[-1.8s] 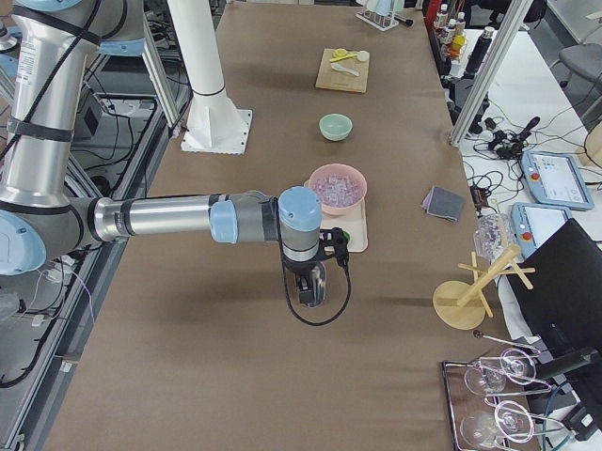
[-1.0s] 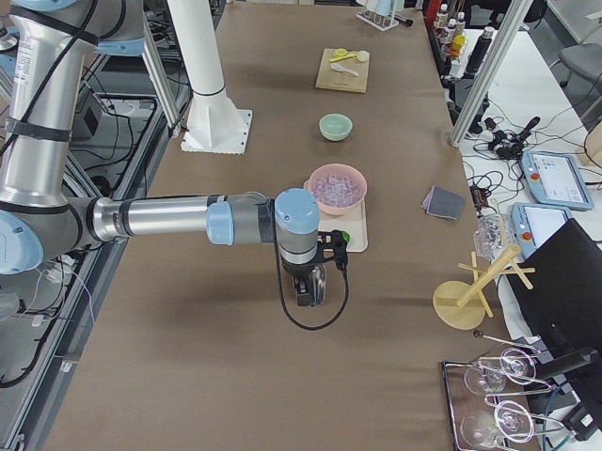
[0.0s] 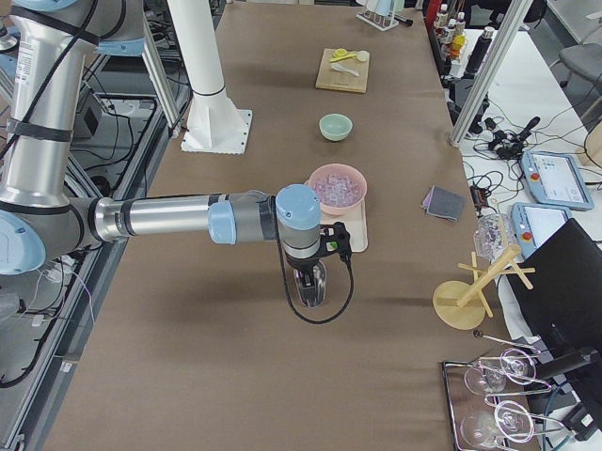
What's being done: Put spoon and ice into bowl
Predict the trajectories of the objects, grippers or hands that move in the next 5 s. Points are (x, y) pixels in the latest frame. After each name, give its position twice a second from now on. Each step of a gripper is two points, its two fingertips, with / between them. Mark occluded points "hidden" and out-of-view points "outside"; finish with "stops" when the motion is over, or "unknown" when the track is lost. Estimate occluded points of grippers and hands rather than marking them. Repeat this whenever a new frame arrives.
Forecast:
clear ice cube: (340, 191) hidden hidden hidden (340, 191) (340, 191) (340, 191) (340, 191) (340, 190) (339, 183) (338, 171)
robot's left gripper: outside outside outside outside outside outside outside outside outside outside outside/(347, 7)
robot's right gripper: (302, 261)/(308, 293) (307, 250)/(314, 282) (332, 211)/(336, 240) (343, 171)/(345, 194) (338, 164)/(341, 181) (339, 174)/(344, 189) (339, 178)/(343, 192) (337, 182)/(341, 193) (337, 185)/(339, 191) (336, 179)/(338, 185) (339, 161)/(341, 167)

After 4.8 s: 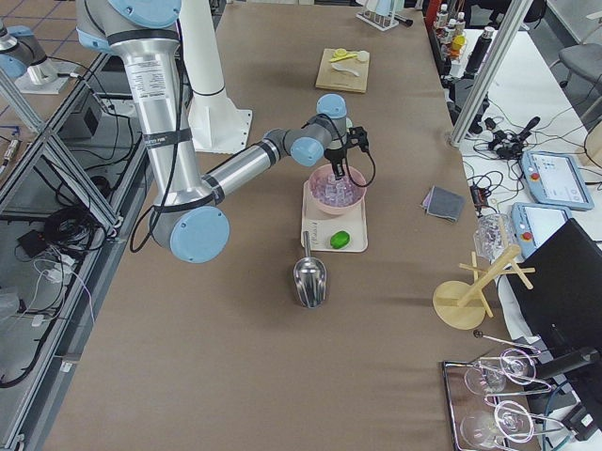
clear ice cube: (339, 179) (338, 160) (337, 141) (336, 125) (335, 126) (335, 127) (334, 128) (334, 129) hidden hidden hidden
robot's left gripper: outside (357, 25)/(352, 34) (355, 51)/(349, 59) (352, 61)/(347, 68) (349, 67)/(344, 73) (347, 70)/(345, 72) (348, 71)/(347, 73) (351, 75)/(350, 77) (349, 89)/(348, 90) (341, 103)/(341, 105) (341, 115)/(340, 117)
robot's right gripper: (337, 170)/(339, 175) (341, 144)/(343, 149) (339, 125)/(339, 130) (338, 119)/(338, 124) (337, 119)/(337, 124) (336, 120)/(336, 125) (338, 117)/(338, 122) (342, 114)/(342, 120) (338, 109)/(338, 127) (340, 132)/(343, 152) (338, 152)/(341, 173)

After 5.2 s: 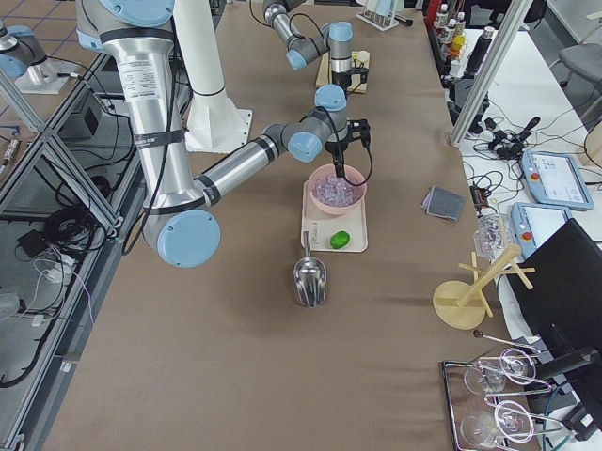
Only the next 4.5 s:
robot's left gripper: (343, 115)/(341, 120) (353, 94)/(350, 103) (357, 45)/(350, 55) (347, 5)/(339, 15) outside outside stops
robot's right gripper: (338, 155)/(341, 177) (343, 160)/(347, 182) (351, 189)/(358, 213) (356, 236)/(366, 262) (349, 270)/(360, 300) (345, 278)/(356, 309) stops

